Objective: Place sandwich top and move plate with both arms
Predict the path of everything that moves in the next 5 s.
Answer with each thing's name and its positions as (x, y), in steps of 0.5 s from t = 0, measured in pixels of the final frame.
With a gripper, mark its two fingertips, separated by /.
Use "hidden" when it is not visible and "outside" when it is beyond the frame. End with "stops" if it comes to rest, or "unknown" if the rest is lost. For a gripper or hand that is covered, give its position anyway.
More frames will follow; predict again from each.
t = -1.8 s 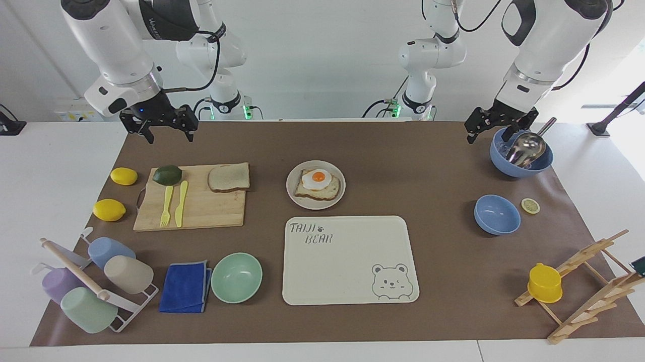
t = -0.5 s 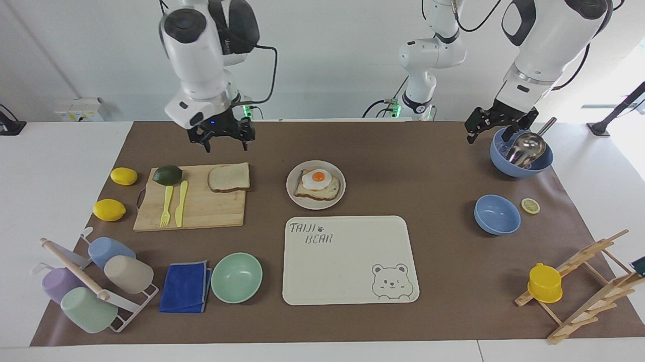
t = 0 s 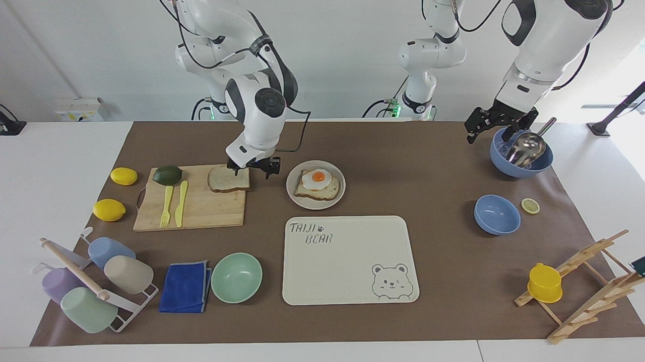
plain bread slice: (229, 178) (229, 178) (229, 178) (229, 178) (231, 178) (274, 174) (310, 172) (312, 181) stops
robot's left gripper: (472, 141)/(505, 138) (472, 141)/(505, 138) (472, 141)/(505, 138) (472, 141)/(505, 138) (472, 141)/(505, 138) (471, 141)/(504, 138) (472, 141)/(504, 138) (471, 140)/(503, 138) (460, 139)/(491, 137) (406, 157)/(433, 157) (350, 172)/(374, 172)
robot's right gripper: (237, 174)/(265, 177) (237, 175)/(262, 178) (235, 176)/(256, 180) (234, 176)/(254, 179) (243, 176)/(246, 176) (303, 158)/(305, 158) (319, 163)/(320, 164) (324, 176)/(332, 176) (308, 175)/(336, 176) (208, 147)/(242, 149) (162, 133)/(196, 134)

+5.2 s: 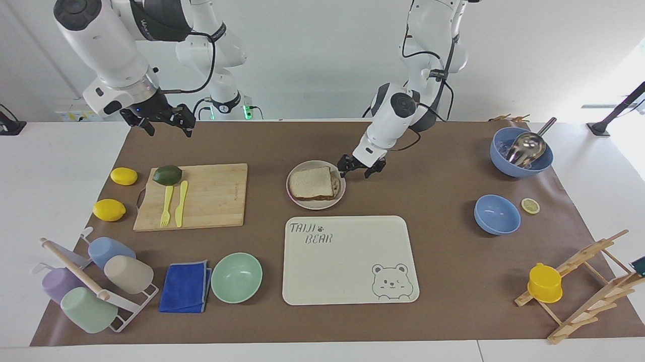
plain bread slice: (311, 183) (312, 183) (314, 184) (316, 191) (344, 214) (353, 247) (354, 264) stops
round white plate: (315, 185) (316, 185) (317, 185) (320, 189) (346, 211) (355, 243) (355, 260) stops
toast with fried egg: (316, 185) (317, 185) (319, 186) (322, 190) (348, 211) (357, 243) (357, 260) stops
robot's left gripper: (342, 177)/(365, 177) (341, 183)/(356, 182) (342, 183)/(343, 183) (345, 185)/(346, 185) (378, 200)/(379, 200) (390, 247)/(391, 247) (385, 253)/(393, 252) (414, 244)/(439, 242) (465, 177)/(497, 174) (474, 139)/(506, 133) (477, 143)/(509, 138)
robot's right gripper: (153, 133)/(188, 134) (137, 133)/(172, 134) (137, 133)/(172, 134) (136, 133)/(171, 133) (135, 135)/(171, 135) (135, 135)/(170, 135) (134, 135)/(170, 135) (135, 135)/(170, 135) (136, 135)/(172, 135) stops

